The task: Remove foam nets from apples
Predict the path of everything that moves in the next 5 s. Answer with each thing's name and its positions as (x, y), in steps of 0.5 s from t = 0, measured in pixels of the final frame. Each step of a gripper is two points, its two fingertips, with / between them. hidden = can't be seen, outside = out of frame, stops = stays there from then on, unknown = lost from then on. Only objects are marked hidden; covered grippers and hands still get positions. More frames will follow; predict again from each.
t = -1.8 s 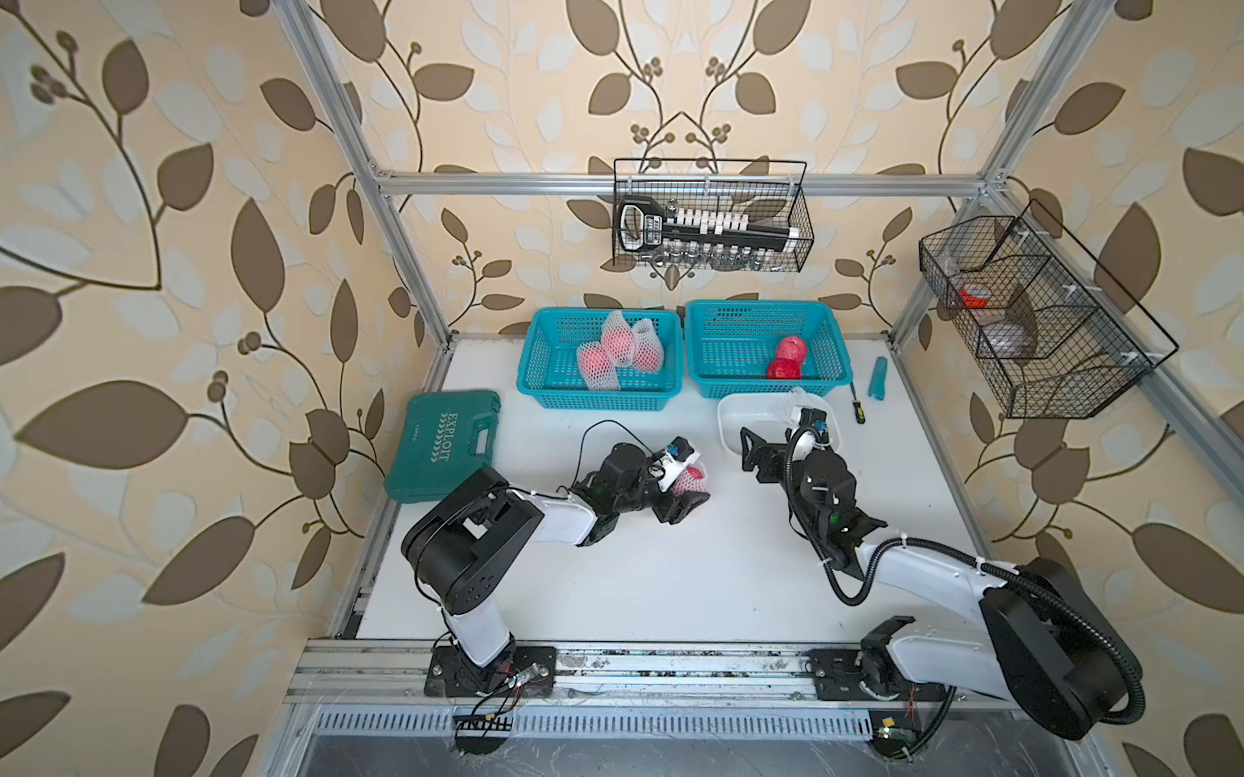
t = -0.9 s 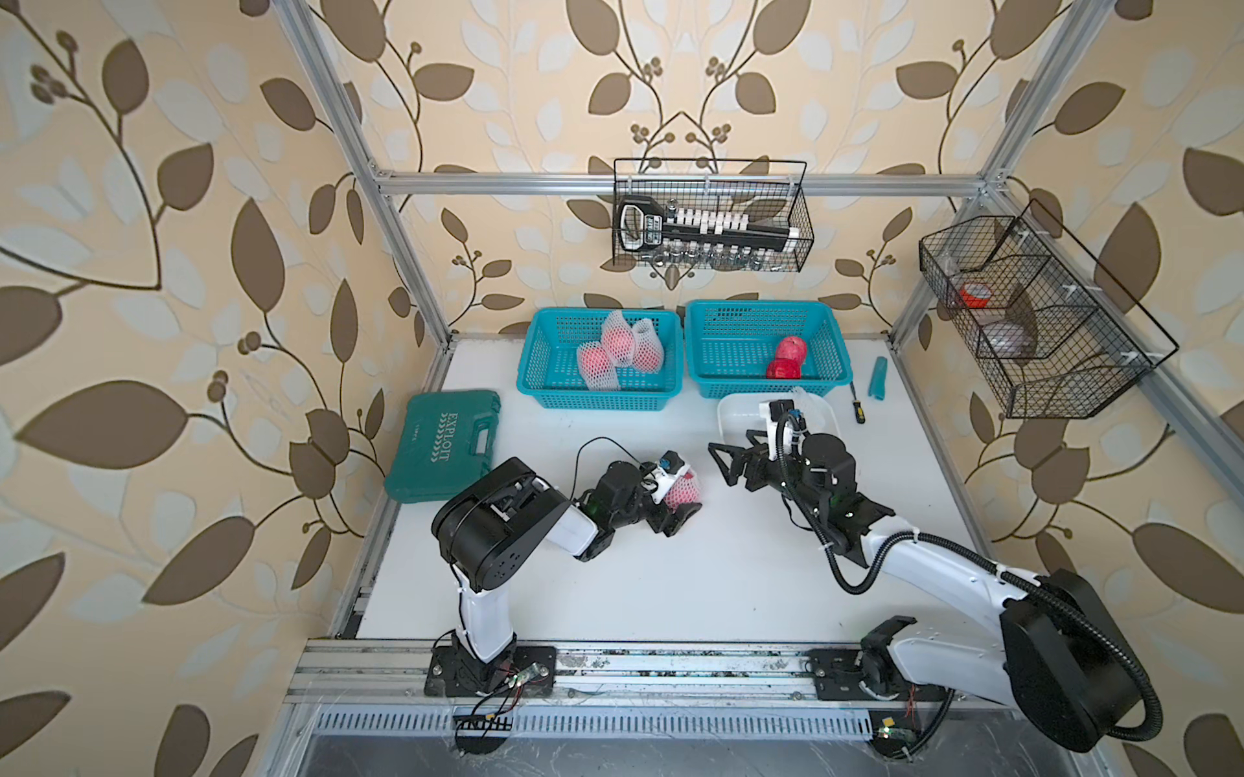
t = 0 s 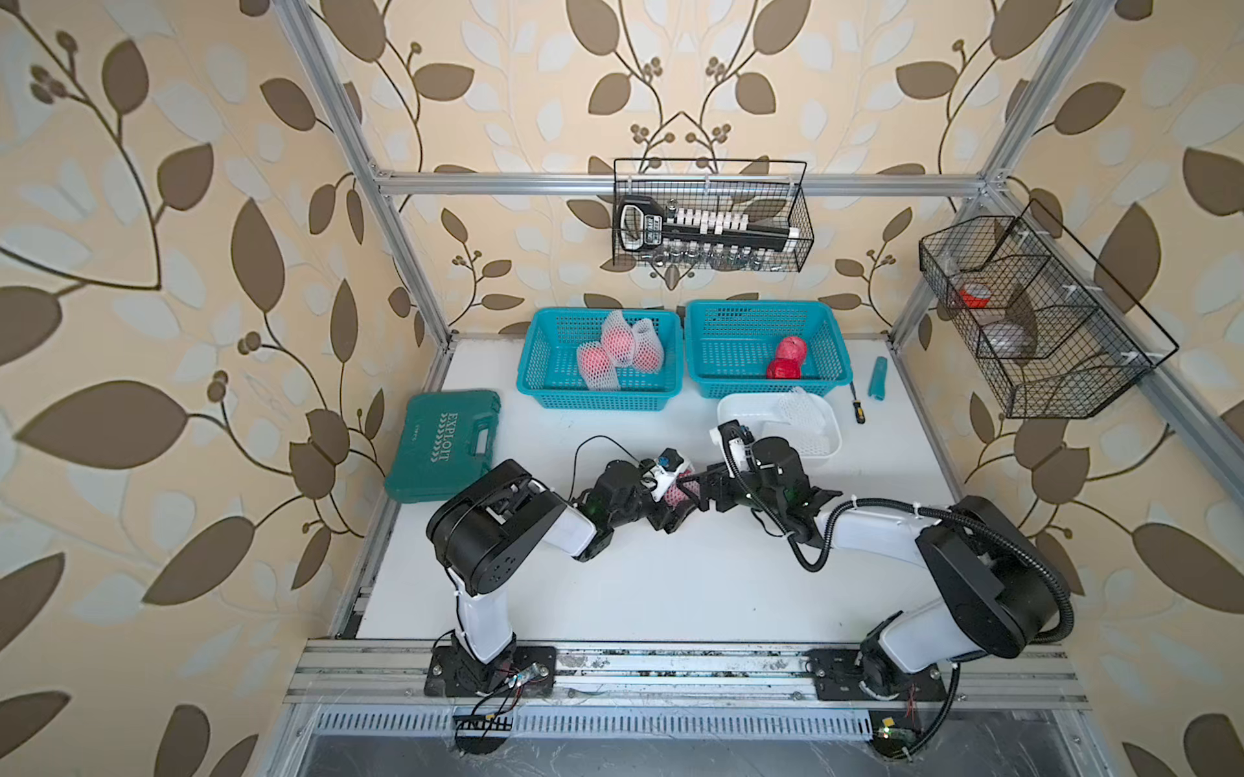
white foam net: (680, 490) (680, 490) (679, 490) (678, 490) (677, 486) (674, 470) (688, 440) (748, 394) (756, 407) (761, 418) (764, 421)
robot's left gripper: (675, 471)/(700, 502) (674, 473)/(699, 504) (674, 473)/(699, 504) (674, 472)/(699, 503) (674, 465)/(703, 500) (646, 461)/(680, 496) (633, 460)/(671, 492) (639, 424)/(676, 456) (644, 445)/(679, 478) (647, 458)/(681, 490) (648, 456)/(681, 488)
robot's right gripper: (678, 483)/(707, 471) (682, 480)/(712, 462) (671, 490)/(699, 472) (669, 478)/(680, 470) (674, 468)/(675, 467) (675, 448)/(677, 447) (678, 444)/(680, 443) (763, 372)/(764, 373) (767, 385)/(769, 386) (764, 388)/(780, 399) (767, 384)/(784, 389)

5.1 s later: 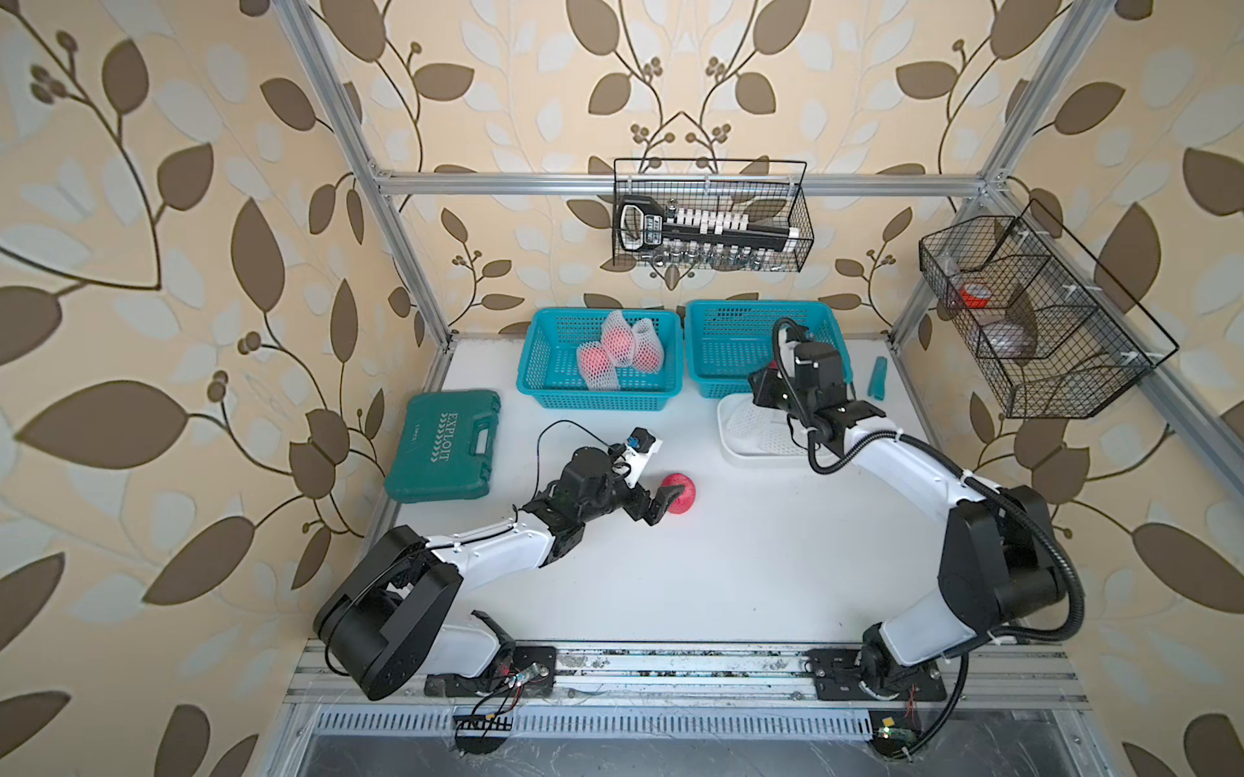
red apple: (676, 493) (676, 493) (676, 493) (676, 493) (676, 493) (676, 493) (676, 493) (673, 499) (677, 472) (756, 402) (803, 361)
robot's left gripper: (648, 455)/(682, 488) (648, 454)/(681, 487) (648, 456)/(681, 489) (648, 456)/(682, 489) (648, 458)/(681, 489) (623, 464)/(664, 485) (599, 513)/(643, 524) (595, 522)/(639, 533) (590, 487)/(636, 500) (642, 398)/(688, 415) (648, 415)/(691, 434)
robot's right gripper: (751, 376)/(762, 378) (751, 397)/(759, 398) (764, 409)/(773, 410) (764, 427)/(773, 429) (754, 417)/(776, 422) (723, 401)/(755, 400) (654, 493)/(683, 468) (659, 512)/(684, 491) (656, 474)/(677, 460) (766, 328)/(793, 331) (806, 340)/(834, 344)

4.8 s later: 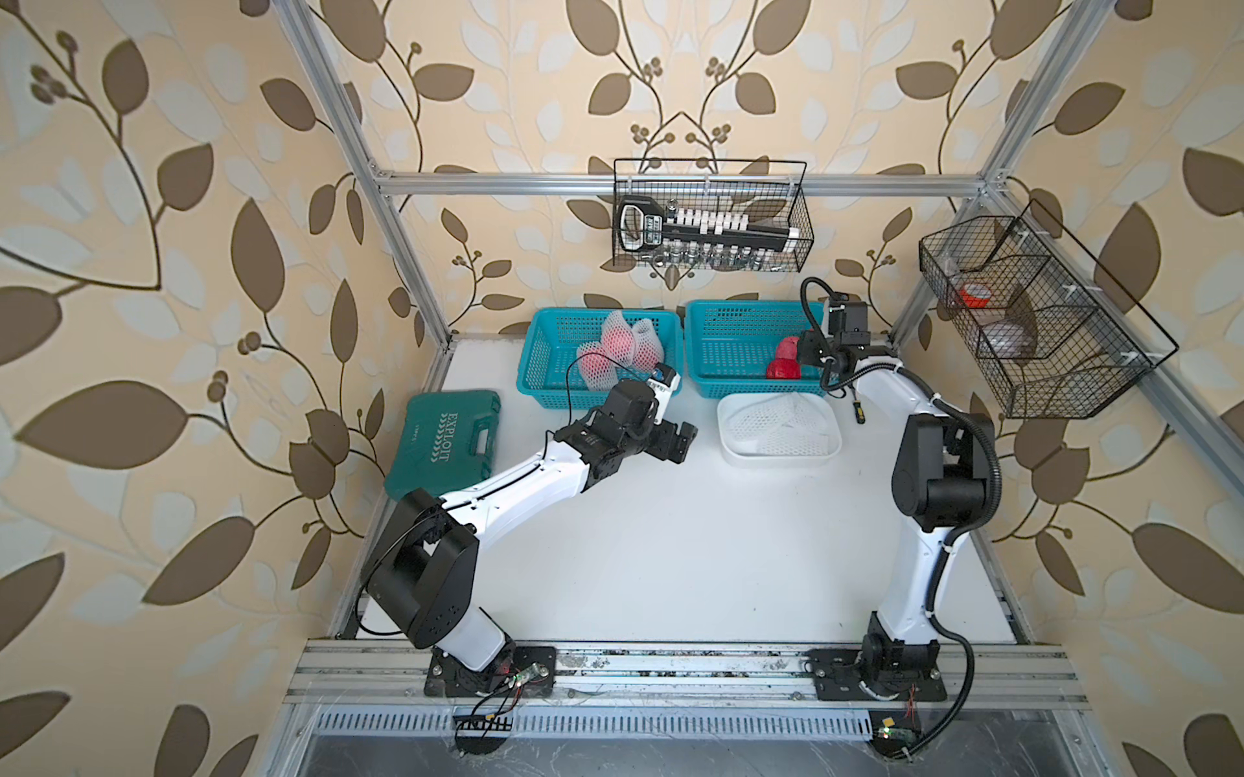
robot's left gripper: (650, 412)/(694, 431) (643, 420)/(686, 439) (640, 415)/(683, 435) (623, 383)/(670, 400) (573, 357)/(617, 358) (555, 358)/(597, 354) (567, 367)/(606, 362) (573, 369)/(610, 365) (571, 359)/(607, 355) (569, 361)/(600, 357) (564, 359)/(596, 356)
robot's right gripper: (801, 343)/(829, 348) (801, 345)/(837, 351) (803, 328)/(845, 335) (793, 334)/(836, 341) (724, 426)/(762, 420) (689, 453)/(726, 435) (684, 454)/(722, 435) stops

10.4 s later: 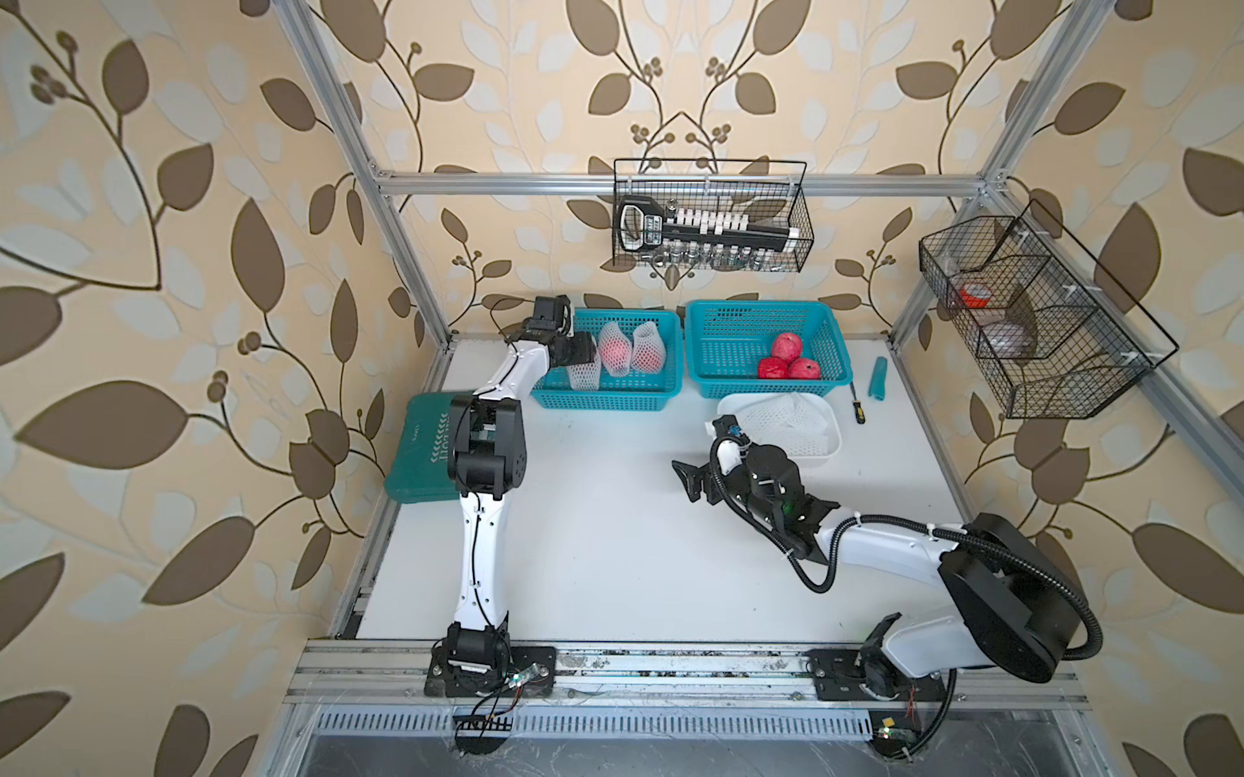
red apple: (583, 357) (598, 371) (648, 443) (681, 495) (684, 490) (684, 490) (683, 488) (677, 488) (664, 482) (663, 472) (682, 462)
white foam net: (583, 365) (599, 380) (647, 453) (679, 505) (682, 498) (681, 499) (680, 496) (674, 496) (666, 488) (663, 468) (731, 394)
robot's left gripper: (569, 352)/(593, 349) (569, 352)/(594, 349) (649, 463)/(675, 465) (673, 481)/(705, 486) (651, 459)/(694, 467) (597, 493)/(641, 499) (596, 494)/(639, 500) (588, 497)/(633, 502) (583, 490)/(628, 496) (583, 489)/(628, 494) (599, 469)/(642, 475)
robot's right gripper: (674, 463)/(713, 441) (681, 455)/(723, 434) (711, 448)/(757, 435) (700, 498)/(743, 479) (669, 550)/(708, 511) (662, 555)/(695, 517) (670, 526)/(692, 507) (671, 524)/(675, 519) (670, 505)/(674, 502) (669, 480)/(674, 476) (736, 401)/(741, 401)

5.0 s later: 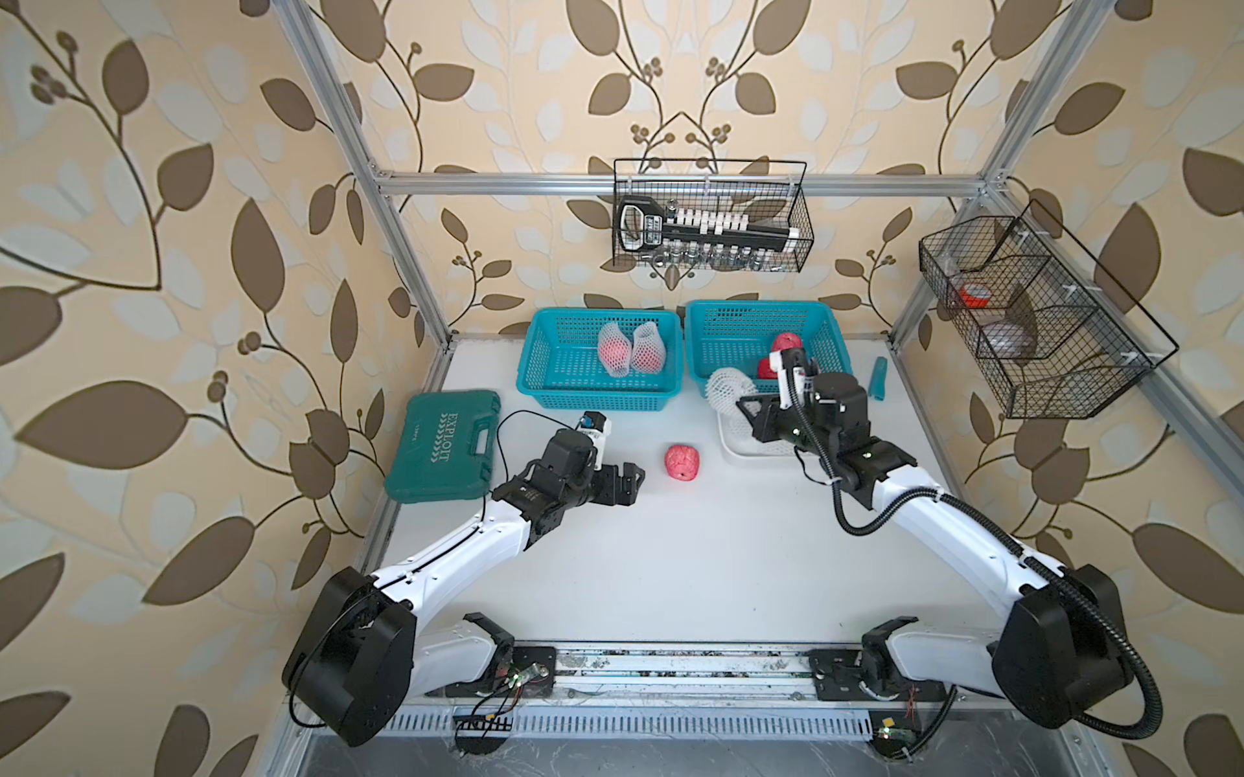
white foam net: (731, 394) (760, 392) (764, 403) (768, 415) (770, 427) (764, 439) stops
robot's right gripper: (736, 401)/(741, 401) (766, 388)/(770, 390) (783, 418)/(787, 422) (780, 413)/(783, 416) (775, 441)/(778, 445) (784, 428)/(798, 442) (777, 405)/(792, 414) (738, 428)/(751, 432) (743, 438)/(757, 443) (748, 400)/(763, 405) (759, 420)/(774, 426)

